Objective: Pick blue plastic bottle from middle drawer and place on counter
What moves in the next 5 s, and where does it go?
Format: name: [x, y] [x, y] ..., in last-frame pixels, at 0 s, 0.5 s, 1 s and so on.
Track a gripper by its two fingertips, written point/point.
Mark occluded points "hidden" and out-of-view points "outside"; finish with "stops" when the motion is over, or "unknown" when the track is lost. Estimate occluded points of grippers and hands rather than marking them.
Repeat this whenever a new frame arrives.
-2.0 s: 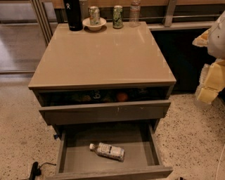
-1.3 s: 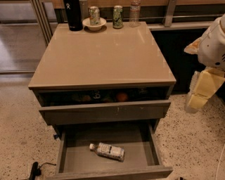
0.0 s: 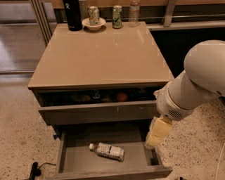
robot gripper with yellow fingers: [154, 93]/[149, 147] [152, 96]/[146, 150] [147, 109]/[138, 162] [141, 121]/[129, 174] [136, 128]/[124, 177] [134, 126]/[123, 170] [131, 129]/[123, 173] [126, 129]/[121, 171] [121, 130]/[116, 172] [117, 130]/[112, 171] [114, 130]/[107, 169]

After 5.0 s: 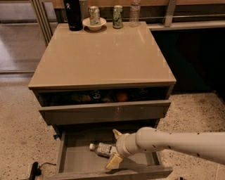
robot gripper with yellow fingers: [114, 130]/[107, 169] [111, 133]/[106, 164] [111, 131]/[105, 166] [111, 131]/[105, 166] [111, 133]/[105, 166] [111, 135]/[106, 166] [112, 137]/[106, 165] [110, 142]/[107, 160] [110, 144]/[107, 159] stops

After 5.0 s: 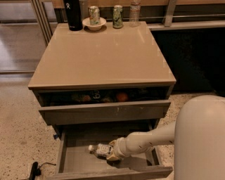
plastic tea bottle with white cap: [107, 152] [108, 148] [108, 144] [111, 142] [113, 140] [115, 137] [116, 133] [120, 124] [120, 115] [117, 106] [114, 97]
robot gripper with yellow fingers: [109, 144]/[107, 159] [109, 140]/[108, 156] [110, 136]/[109, 152] [112, 133]/[112, 150] [115, 131]/[114, 148] [116, 128]/[116, 145] [117, 123]/[116, 142] [121, 115]/[121, 134] [121, 106]/[121, 126] [119, 96]/[119, 116] [116, 87]/[116, 107]

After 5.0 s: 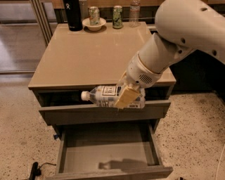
plastic tea bottle with white cap: [114, 97] [111, 87] [107, 83] [103, 80] [101, 76] [100, 73] [100, 72] stops
robot gripper with yellow fingers: [116, 87]/[116, 107] [113, 76]/[113, 96] [110, 72]/[110, 92] [105, 70]/[105, 89] [104, 66]/[103, 84] [103, 63]/[103, 81] [103, 62]/[102, 80] [104, 63]/[103, 80] [104, 63]/[103, 80] [105, 59]/[104, 82] [109, 49]/[106, 90]

